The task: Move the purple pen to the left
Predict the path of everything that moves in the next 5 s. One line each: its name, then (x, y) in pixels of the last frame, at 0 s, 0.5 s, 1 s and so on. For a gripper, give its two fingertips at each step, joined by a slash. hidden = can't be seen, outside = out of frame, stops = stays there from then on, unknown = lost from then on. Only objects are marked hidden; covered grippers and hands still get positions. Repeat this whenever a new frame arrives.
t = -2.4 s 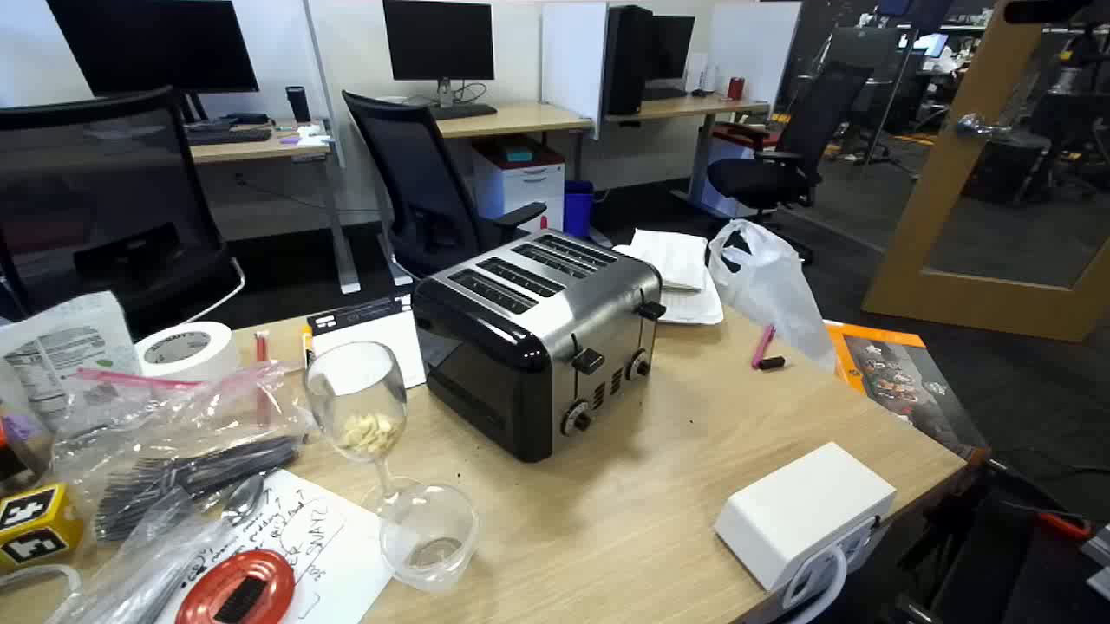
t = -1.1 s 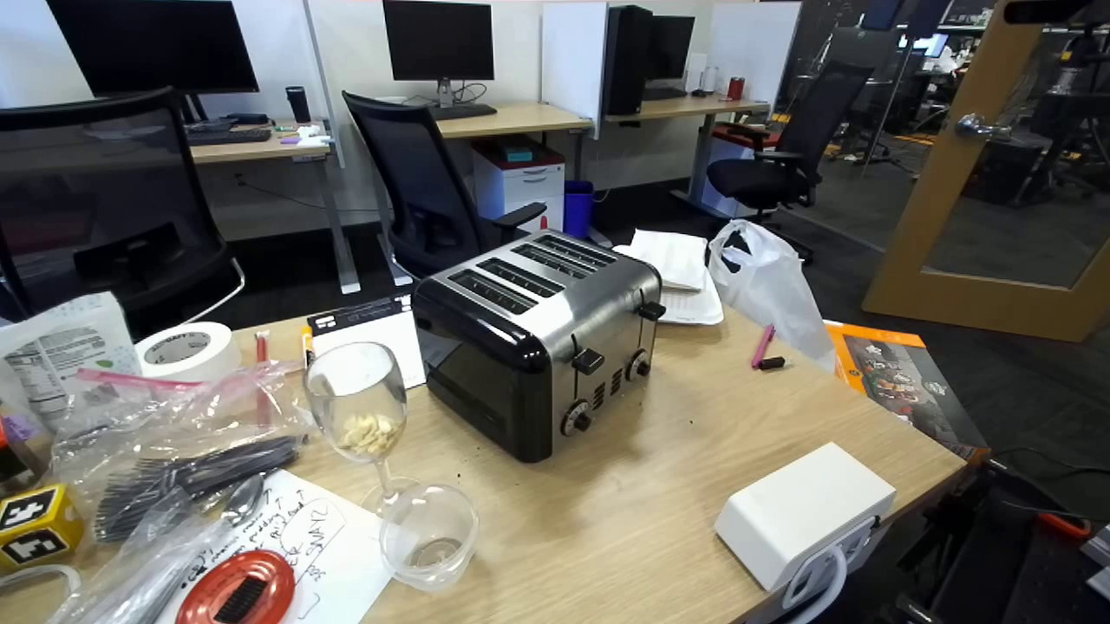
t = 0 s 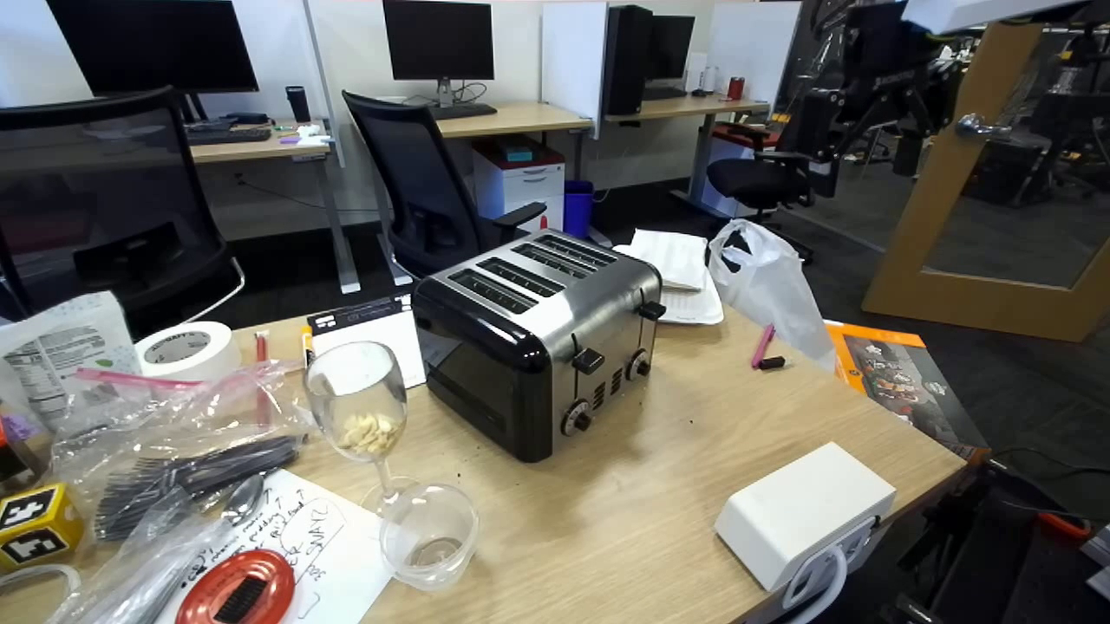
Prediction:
gripper: (896, 172)/(825, 192) (884, 207)/(810, 220) (878, 281)/(800, 281) (867, 287)/(791, 284) (825, 314)/(755, 303) (797, 333)/(742, 315) (795, 345)/(748, 326) (789, 350)/(748, 331) (784, 344)/(745, 325) (782, 345)/(744, 326) (768, 340)/(745, 327)

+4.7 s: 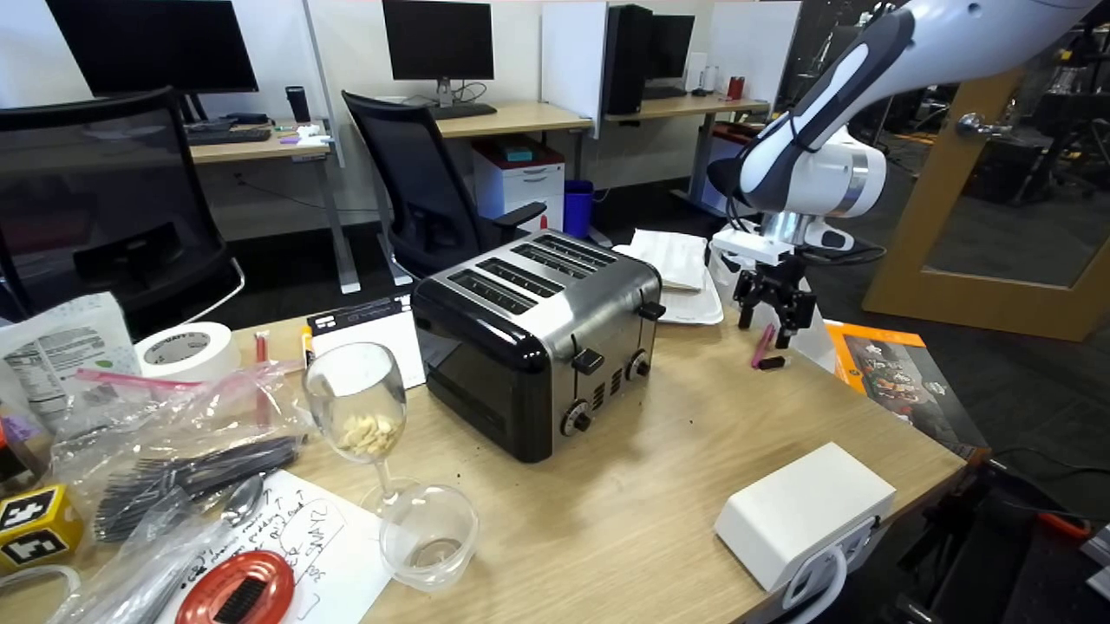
purple pen: (763, 345) (762, 345) (761, 345) (761, 343) (760, 342) (771, 348) (770, 293) (754, 256) (735, 239) (717, 223) (689, 212)
gripper: (780, 345)/(744, 326) (765, 339)/(747, 329) (768, 341)/(756, 335) (767, 341)/(759, 337) (765, 340)/(760, 338) (777, 345)/(772, 343) (777, 291)/(772, 288) (763, 249)/(756, 246) (734, 233)/(726, 229) (737, 233)/(729, 230) (693, 187)/(684, 185)

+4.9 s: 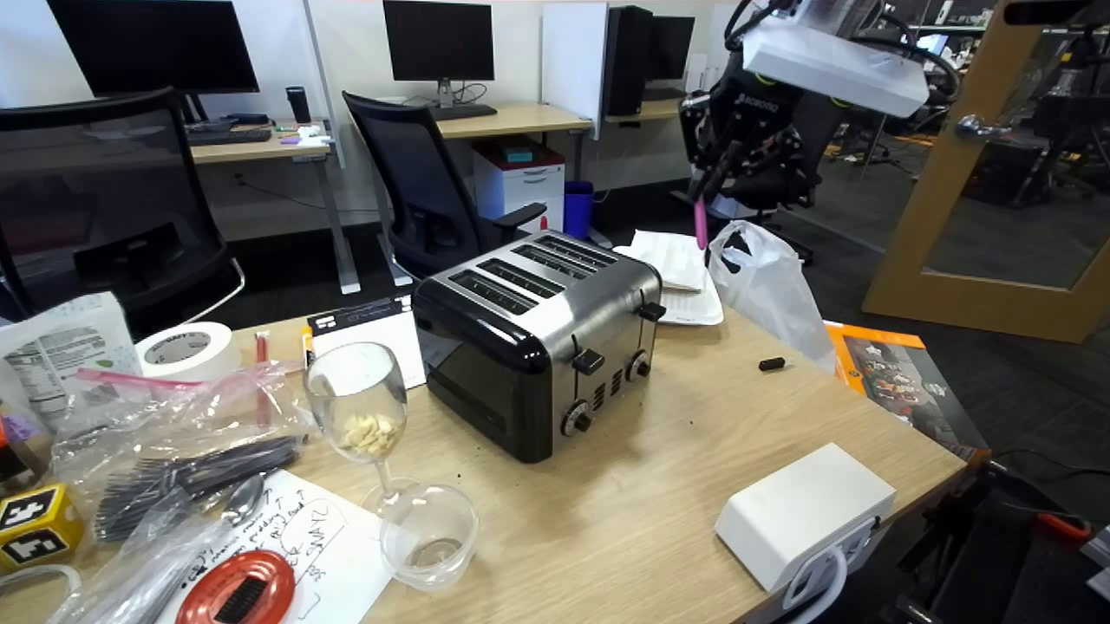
purple pen: (701, 210) (615, 227) (578, 239) (485, 293) (341, 377) (196, 461) (173, 489) (212, 490) (252, 490) (279, 574) (301, 590)
gripper: (703, 195)/(694, 193) (606, 192)/(596, 192) (569, 229)/(559, 231) (562, 217)/(552, 220) (435, 172)/(420, 181) (137, 361)/(114, 390) (48, 540)/(29, 577) (190, 379)/(181, 394) (274, 464)/(270, 478) (287, 558)/(280, 574) (301, 569)/(291, 584)

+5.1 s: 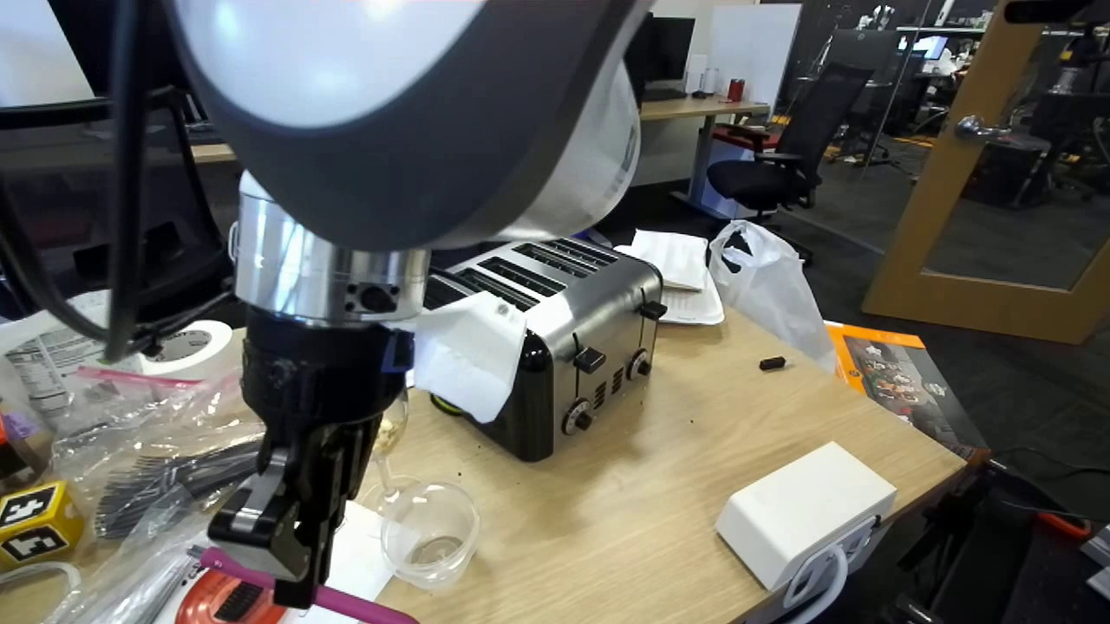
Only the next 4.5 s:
purple pen: (303, 589) (326, 601) (346, 608) (366, 615) (383, 621) stops
gripper: (306, 571)/(297, 585) (334, 587)/(324, 602) (350, 588)/(341, 602) (363, 592)/(356, 607) (373, 602)/(367, 616) (382, 562)/(354, 618) (387, 433)/(322, 505) (482, 353)/(426, 378) (614, 290)/(571, 296) (717, 246)/(691, 267)

